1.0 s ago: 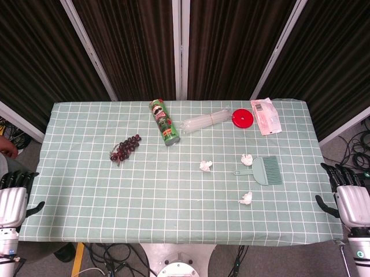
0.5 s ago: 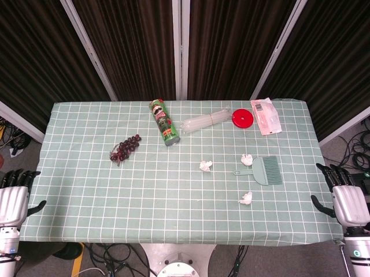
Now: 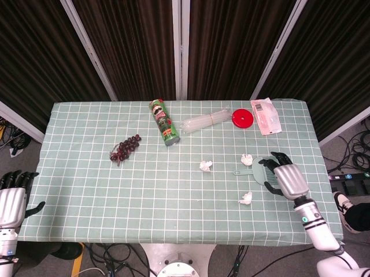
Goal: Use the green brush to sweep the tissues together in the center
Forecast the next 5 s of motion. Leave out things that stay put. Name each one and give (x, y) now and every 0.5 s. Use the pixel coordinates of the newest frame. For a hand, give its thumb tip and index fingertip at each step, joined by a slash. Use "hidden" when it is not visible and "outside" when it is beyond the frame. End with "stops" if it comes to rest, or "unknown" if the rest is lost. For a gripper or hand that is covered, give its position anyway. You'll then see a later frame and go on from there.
green brush: (262, 171) (262, 171) (262, 171) (262, 171) (262, 171) (261, 171) (251, 162) (233, 160) (220, 165) (229, 167) (254, 190)
crumpled white tissue: (247, 160) (247, 160) hidden hidden hidden hidden hidden hidden (213, 175) (209, 176) (208, 177)
left robot hand: (45, 203)/(39, 174) (45, 205)/(39, 176) (46, 205)/(41, 177) (47, 205)/(41, 177) (47, 205)/(42, 177) (47, 206)/(41, 177) (46, 206)/(40, 177) (47, 205)/(41, 176) (49, 205)/(43, 176) (49, 204)/(43, 175) (53, 203)/(48, 174)
right robot hand: (265, 183)/(259, 162) (244, 177)/(239, 164) (241, 178)/(236, 167) (241, 177)/(236, 168) (240, 176)/(237, 169) (241, 173)/(239, 165) (235, 160)/(233, 151) (220, 157)/(219, 149) (210, 164)/(209, 156) (220, 165)/(220, 156) (246, 184)/(246, 175)

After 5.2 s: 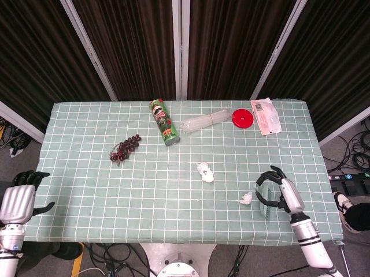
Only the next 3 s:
green brush: (264, 200) (242, 190) (217, 174) (203, 171) (207, 169) (243, 165) (252, 165)
crumpled white tissue: (208, 177) (208, 177) (208, 177) hidden (196, 173) stops
crumpled white tissue: (246, 199) (236, 195) (215, 184) (203, 183) stops
right robot hand: (256, 192)/(257, 184) (234, 182)/(236, 174) (206, 169)/(207, 161) (191, 167)/(191, 159) (194, 165)/(194, 157) (229, 164)/(227, 155) (242, 167)/(235, 146)

